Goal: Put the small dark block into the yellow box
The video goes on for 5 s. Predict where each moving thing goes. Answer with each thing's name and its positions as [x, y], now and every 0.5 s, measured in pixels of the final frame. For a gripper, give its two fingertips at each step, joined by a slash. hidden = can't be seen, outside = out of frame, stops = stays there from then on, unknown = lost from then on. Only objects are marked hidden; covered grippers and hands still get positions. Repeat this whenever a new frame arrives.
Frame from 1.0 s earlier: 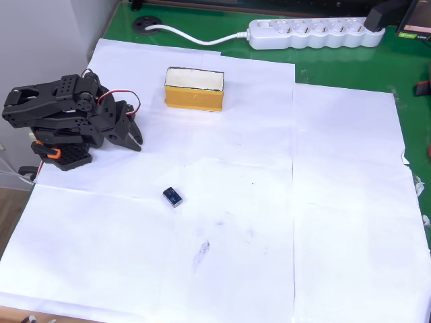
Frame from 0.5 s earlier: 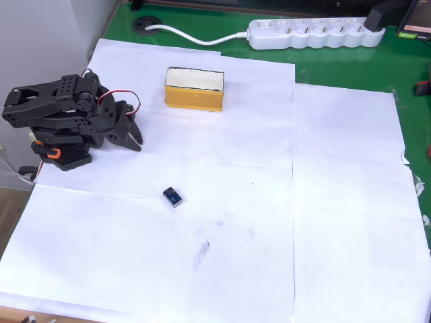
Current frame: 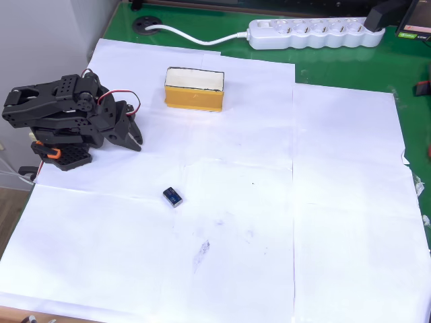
black robot gripper: [141, 151]/[142, 144] [141, 151]/[142, 144] [151, 139]/[154, 132] [169, 152]/[189, 131] [170, 157]/[198, 130] [168, 159]/[198, 131] [166, 166]/[194, 135] [164, 186]/[191, 154] [164, 215]/[189, 182] [167, 213]/[187, 187] [169, 211]/[185, 192]

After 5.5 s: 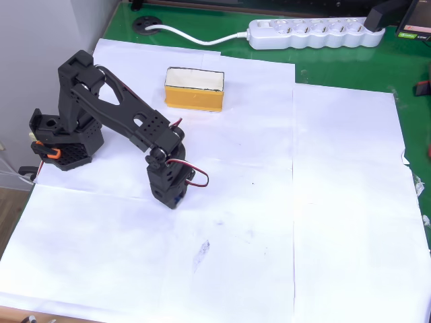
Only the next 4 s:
small dark block: [175, 198] [180, 148] [189, 73] [184, 57] hidden hidden hidden hidden hidden
black robot gripper: [172, 209]/[182, 196] [179, 160]/[188, 149] [192, 82]/[197, 71] [190, 66]/[191, 56] [190, 71]/[190, 60] [194, 78]/[196, 65] [193, 89]/[194, 72] [166, 116]/[166, 88] [145, 137]/[144, 102]

